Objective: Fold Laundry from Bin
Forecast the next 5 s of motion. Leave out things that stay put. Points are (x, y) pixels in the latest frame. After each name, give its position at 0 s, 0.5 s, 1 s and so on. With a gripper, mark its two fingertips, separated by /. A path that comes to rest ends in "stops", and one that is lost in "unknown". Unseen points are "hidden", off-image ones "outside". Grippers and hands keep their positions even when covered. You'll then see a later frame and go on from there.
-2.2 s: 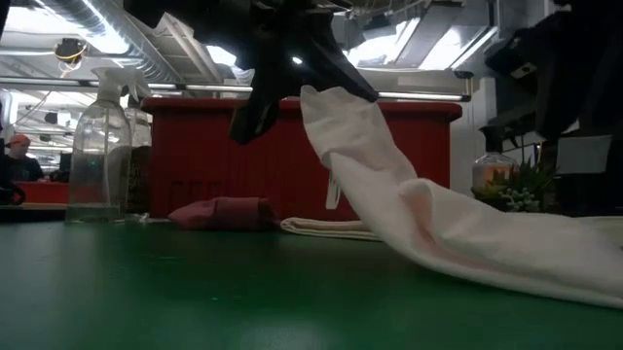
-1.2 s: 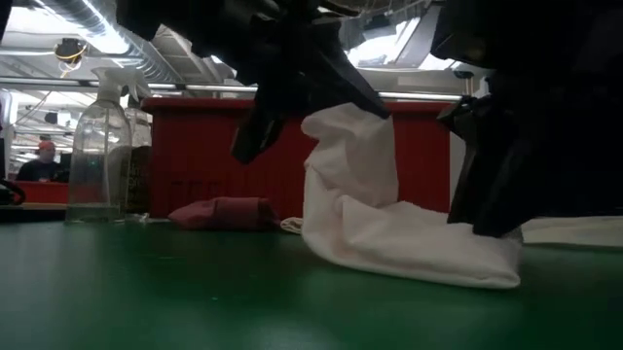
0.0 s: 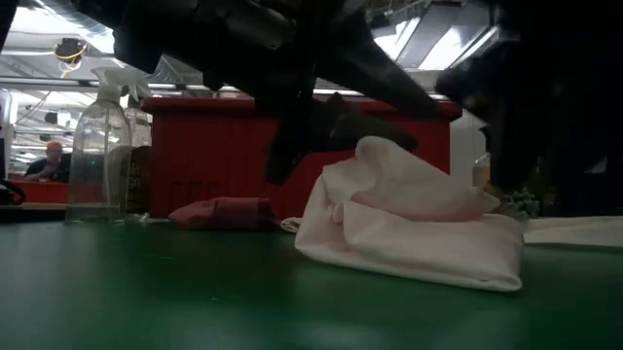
pale pink cloth: (404, 223) (404, 220) (404, 220) (404, 222) (404, 227) (436, 231) (469, 236) (499, 239) (519, 239) (532, 238) (540, 231)
left gripper: (437, 110)/(416, 146) (423, 78)/(411, 116) (347, 124)/(338, 151) (327, 146)/(323, 168) (326, 150)/(322, 170) (347, 147)/(339, 170) (367, 145)/(356, 171) (387, 159)/(374, 184) (405, 226)/(395, 242) (420, 214)/(409, 234) (452, 90)/(428, 125)
right gripper: (501, 191)/(550, 194) (478, 122)/(522, 122) (400, 78)/(436, 76) (352, 122)/(374, 137) (364, 159)/(388, 176) (421, 169)/(446, 182) (479, 179)/(504, 188) (539, 190)/(564, 196) (596, 207)/(621, 213) (603, 206)/(621, 212) (577, 158)/(612, 163)

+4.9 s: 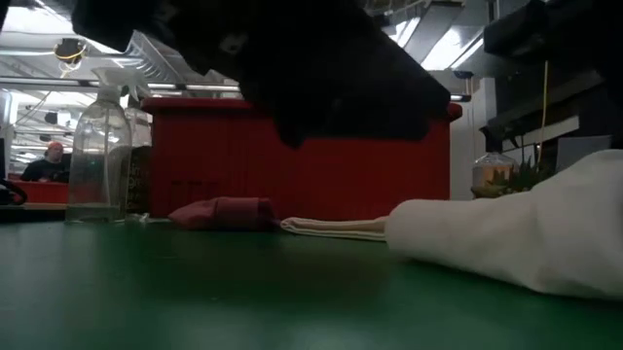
pale pink cloth: (540, 231) (539, 233) (535, 239) (534, 236) (530, 236) (524, 236) (518, 237) (511, 238) stops
left gripper: (449, 99)/(424, 135) (459, 95)/(433, 121) (438, 211)/(417, 221) (430, 164)/(419, 172) (448, 97)/(429, 108) (462, 51)/(438, 64) (460, 86)/(436, 104) (458, 122)/(435, 144) (469, 159)/(445, 181) (481, 142)/(451, 164) (470, 171)/(442, 189)
right gripper: (599, 160)/(621, 165) (521, 163)/(585, 167) (550, 202)/(602, 201) (535, 194)/(595, 192) (459, 199)/(504, 205) (400, 201)/(432, 213) (411, 189)/(439, 197) (422, 177)/(445, 182) (451, 183)/(477, 183) (490, 162)/(524, 170) (448, 189)/(475, 190)

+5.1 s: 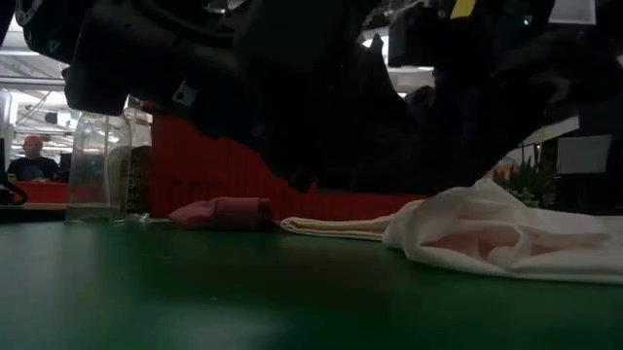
pale pink cloth: (511, 238) (518, 246) (519, 243) (516, 242) (516, 244) (516, 246) (516, 247) (516, 247) (516, 247) (515, 247) (501, 246)
left gripper: (467, 179)/(440, 196) (482, 247)/(470, 264) (482, 201)/(467, 223) (469, 138)/(449, 158) (451, 166)/(433, 183) (432, 194)/(417, 207) (424, 193)/(408, 206) (433, 149)/(410, 166) (435, 140)/(411, 158) (435, 140)/(412, 158) (440, 135)/(416, 156)
right gripper: (435, 196)/(460, 195) (443, 238)/(467, 240) (453, 218)/(475, 221) (471, 191)/(496, 197) (503, 201)/(537, 206) (535, 210)/(579, 215) (566, 216)/(608, 220) (593, 216)/(620, 219) (590, 217)/(621, 225) (581, 223)/(621, 239) (574, 231)/(608, 258)

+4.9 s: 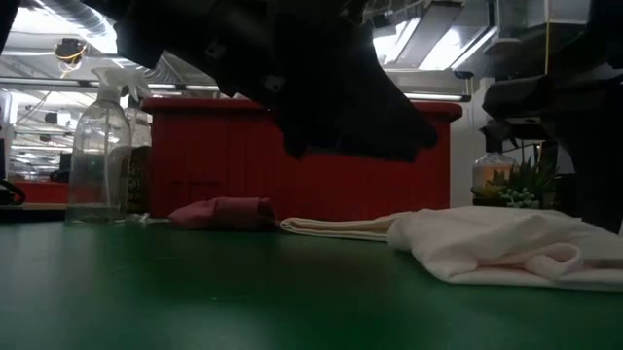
pale pink cloth: (513, 247) (454, 242) (401, 234) (386, 220) (371, 213) (357, 211) (343, 209) (343, 209) (348, 213) (327, 136) (273, 96)
left gripper: (436, 140)/(414, 158) (457, 114)/(425, 144) (414, 154)/(394, 177) (392, 174)/(378, 194) (378, 188)/(367, 204) (369, 196)/(359, 210) (360, 204)/(350, 217) (353, 205)/(344, 218) (350, 208)/(343, 218) (329, 90)/(322, 101) (278, 58)/(272, 66)
right gripper: (587, 228)/(621, 255) (521, 243)/(552, 272) (467, 233)/(480, 253) (446, 206)/(455, 228) (420, 193)/(428, 214) (391, 190)/(399, 206) (361, 188)/(371, 197) (364, 187)/(374, 196) (385, 193)/(397, 205) (409, 79)/(443, 77) (425, 41)/(463, 38)

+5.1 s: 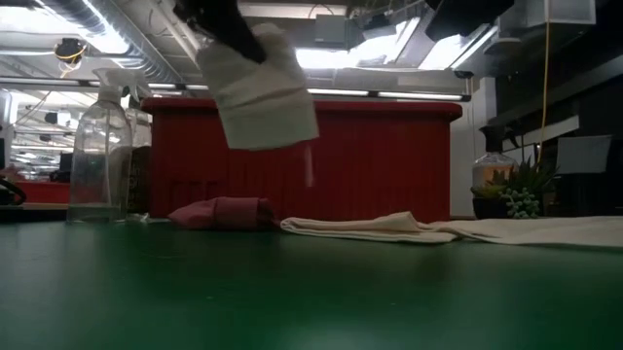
pale pink cloth: (261, 90) (224, 113) (186, 135) (173, 146) (175, 159) (190, 168) (208, 165) (215, 181) (219, 198) stops
left gripper: (266, 55)/(261, 63) (233, 81)/(228, 88) (200, 106)/(196, 112) (188, 120)/(184, 124) (191, 132)/(187, 137) (208, 141)/(204, 147) (227, 139)/(224, 144) (242, 134)/(234, 140) (264, 123)/(251, 132) (279, 155)/(264, 162) (289, 216)/(274, 216)

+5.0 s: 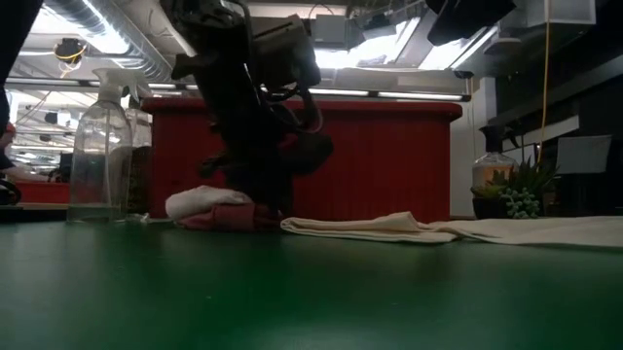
pale pink cloth: (219, 202) (219, 202) (219, 201) (219, 200) (219, 201) (218, 202) (218, 202) (218, 202) (209, 203) (196, 203) (200, 202)
dark red folded cloth: (231, 216) (231, 216) (231, 215) (232, 215) (233, 216) (234, 216) (235, 217) (235, 217) (225, 218) (214, 217) (220, 217)
left gripper: (289, 216)/(274, 216) (281, 207)/(268, 207) (264, 193)/(254, 195) (251, 183)/(243, 186) (256, 191)/(244, 195) (260, 199)/(245, 203) (272, 199)/(255, 204) (294, 187)/(278, 193) (284, 218)/(267, 219) (270, 214)/(254, 215) (275, 206)/(261, 209)
right gripper: (432, 43)/(465, 37) (432, 43)/(465, 37) (432, 43)/(465, 37) (432, 43)/(465, 37) (432, 43)/(465, 37) (432, 43)/(465, 37) (430, 46)/(458, 44) (426, 56)/(439, 61) (443, 50)/(452, 57) (460, 30)/(469, 37) (461, 14)/(469, 20)

